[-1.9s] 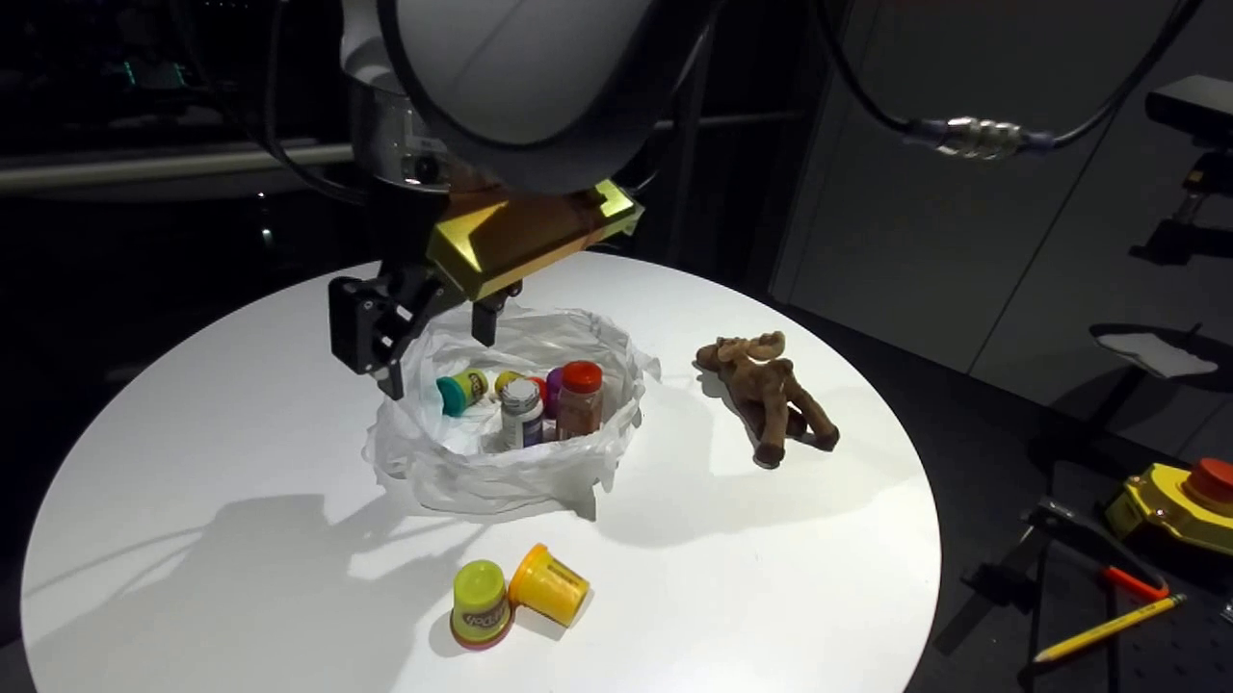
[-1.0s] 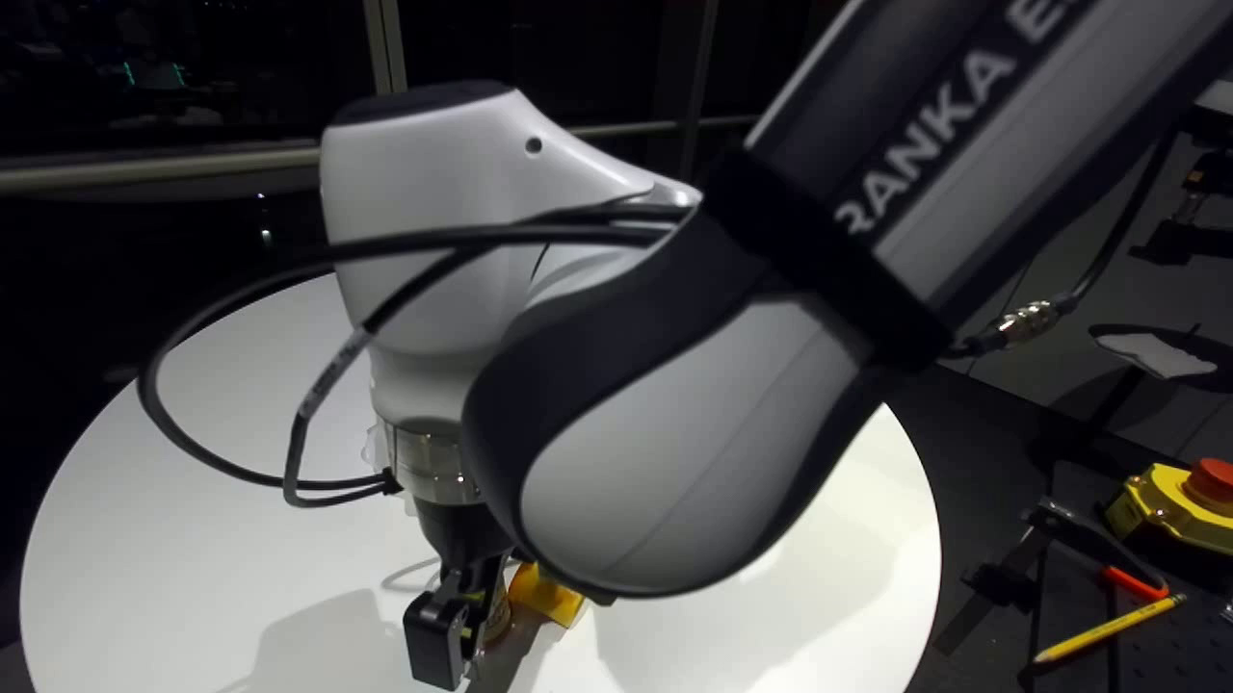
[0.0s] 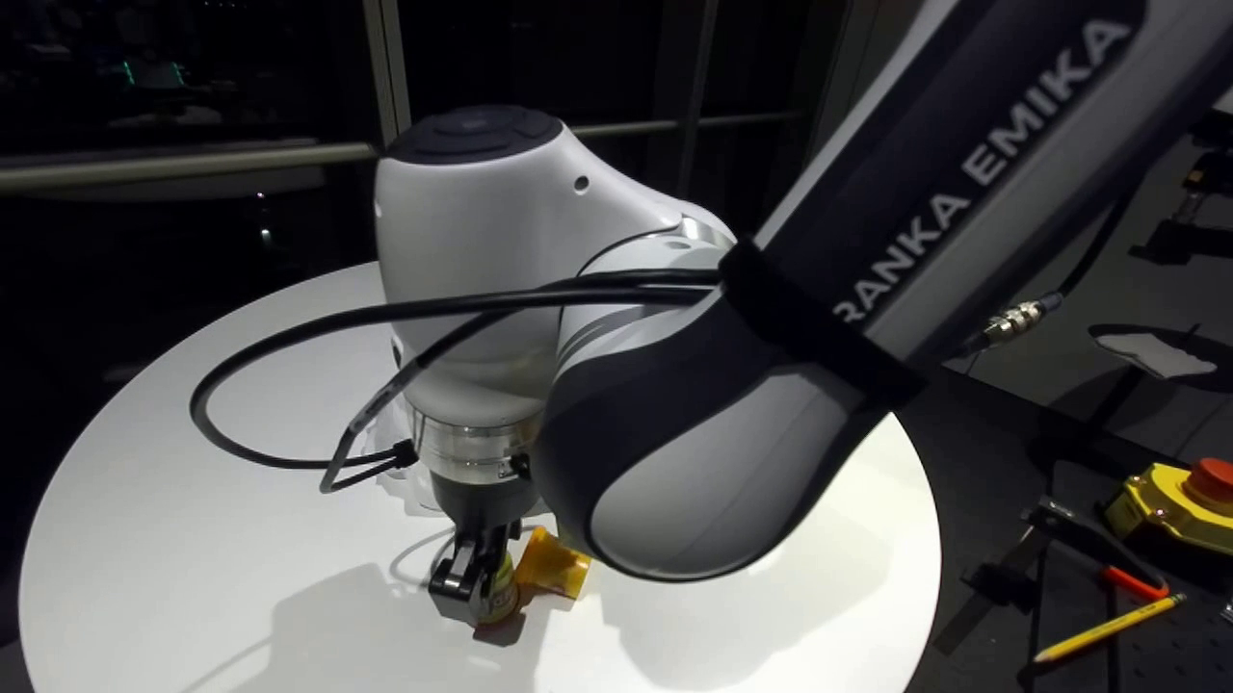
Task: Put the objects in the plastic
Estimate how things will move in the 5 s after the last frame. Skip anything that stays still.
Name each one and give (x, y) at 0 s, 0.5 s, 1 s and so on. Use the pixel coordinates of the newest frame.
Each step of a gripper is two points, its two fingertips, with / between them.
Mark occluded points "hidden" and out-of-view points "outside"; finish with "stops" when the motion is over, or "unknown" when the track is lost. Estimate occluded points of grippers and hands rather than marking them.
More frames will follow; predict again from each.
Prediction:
yellow-green dough tub with red lid: (491, 593) (450, 528) (435, 472) (459, 430) (483, 388) (487, 372) (486, 406) stops
gripper: (507, 537)/(479, 608) (490, 539)/(473, 582) (424, 363)/(396, 395) (480, 321)/(456, 345) (515, 336)/(493, 357) (504, 360)/(481, 379) (495, 347)/(445, 388) (477, 338)/(408, 404) (574, 419)/(525, 513) (635, 511)/(609, 607) (606, 525)/(579, 611)

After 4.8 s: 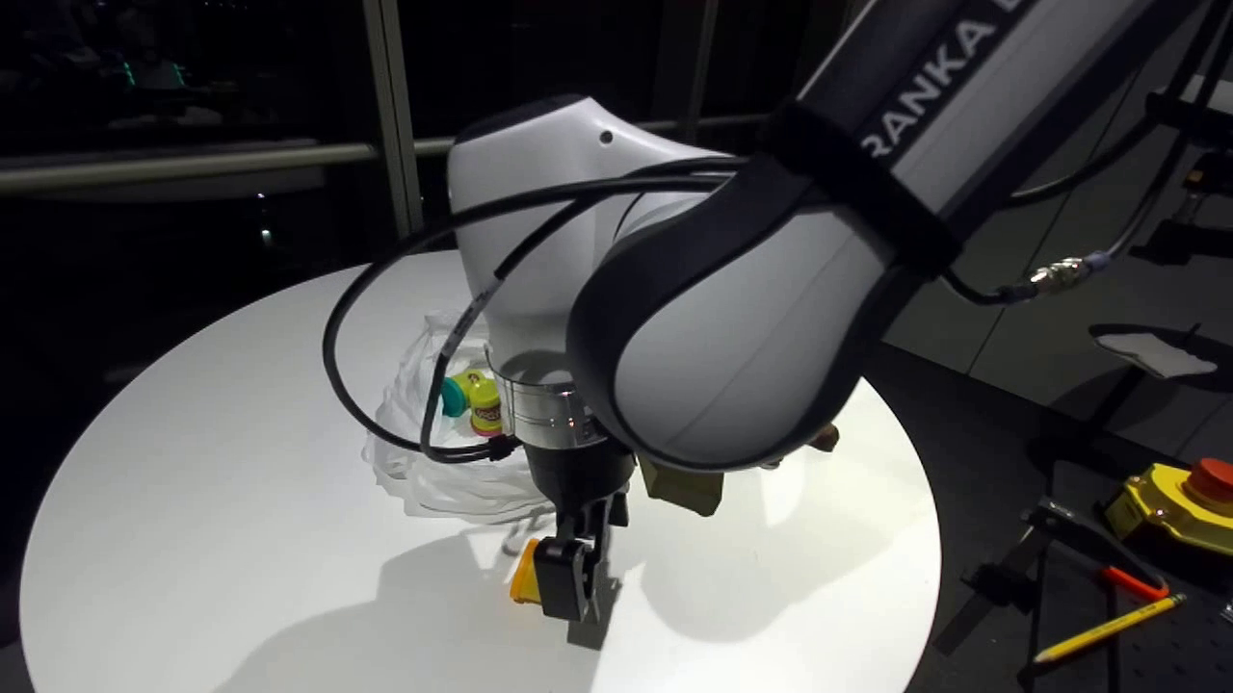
yellow dough tub with orange lid: (547, 576) (546, 581) (545, 586) (538, 578) (474, 441) (483, 278) (532, 316) (532, 353) stops
gripper: (615, 526)/(588, 615) (592, 521)/(563, 604) (573, 552)/(548, 627) (552, 572)/(538, 611) (491, 432)/(470, 462) (493, 266)/(468, 283) (553, 320)/(531, 336) (559, 312)/(517, 339) (585, 284)/(532, 316) (718, 302)/(663, 335) (830, 328)/(773, 359)

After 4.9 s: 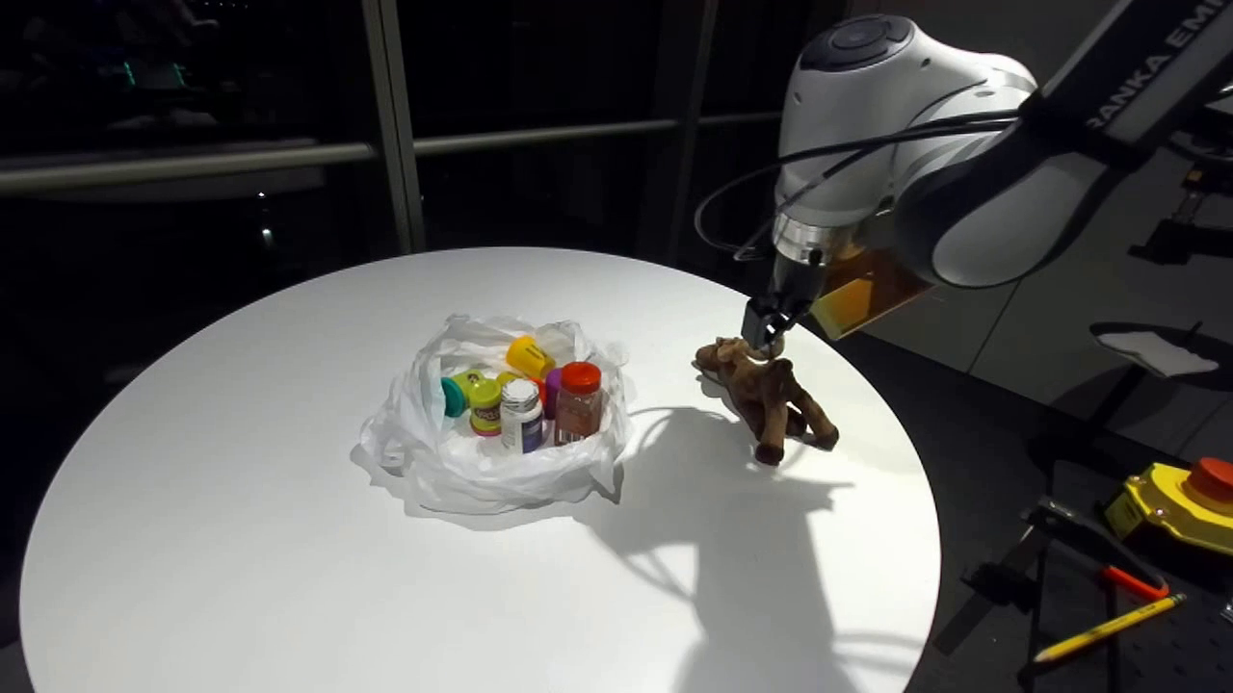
brown plush moose: (767, 393) (767, 393) (767, 393) (765, 393) (735, 365) (629, 267) (450, 218) (440, 349) (442, 375) (484, 371) (502, 372)
gripper: (826, 323)/(768, 355) (826, 348)/(770, 371) (802, 374)/(749, 396) (783, 375)/(744, 392) (745, 363)/(733, 368) (638, 249)/(629, 254) (445, 192)/(432, 195) (454, 349)/(443, 354) (445, 362)/(434, 365) (495, 367)/(486, 370) (528, 350)/(493, 358)

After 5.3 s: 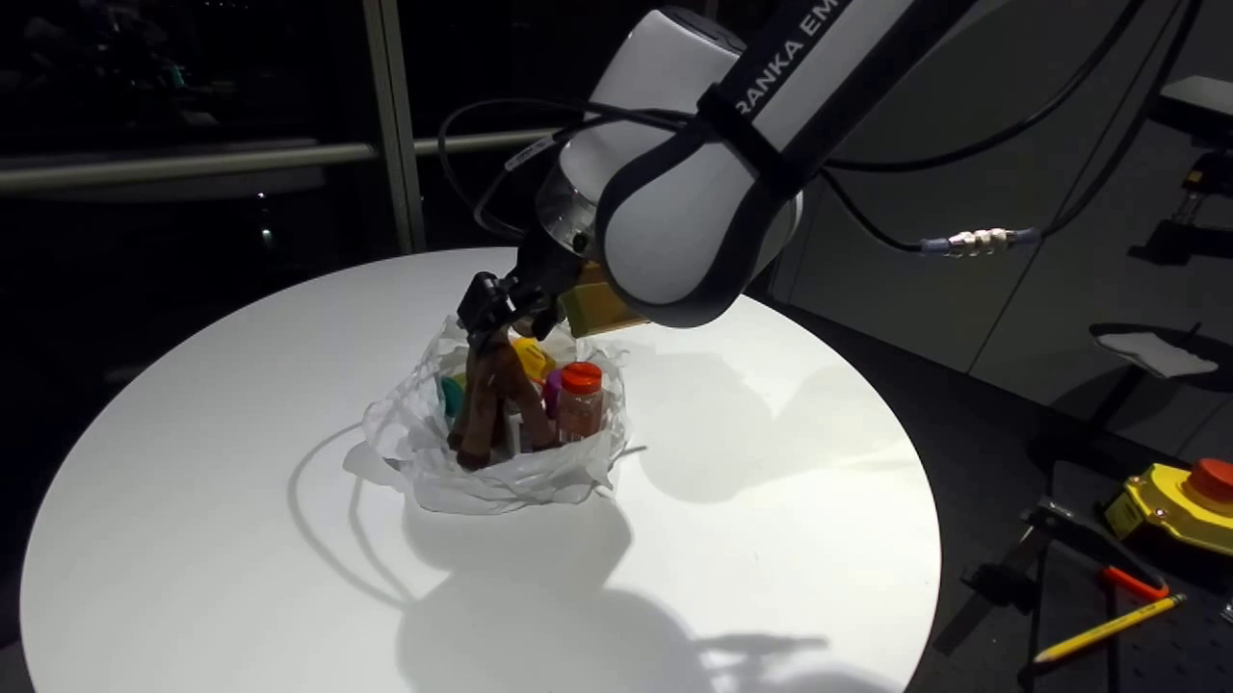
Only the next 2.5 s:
gripper: (533, 335)/(474, 348) (534, 296)/(469, 314) (620, 209)/(556, 242) (783, 249)/(729, 307) (1031, 202)/(1010, 256) (1086, 179)/(1084, 227)

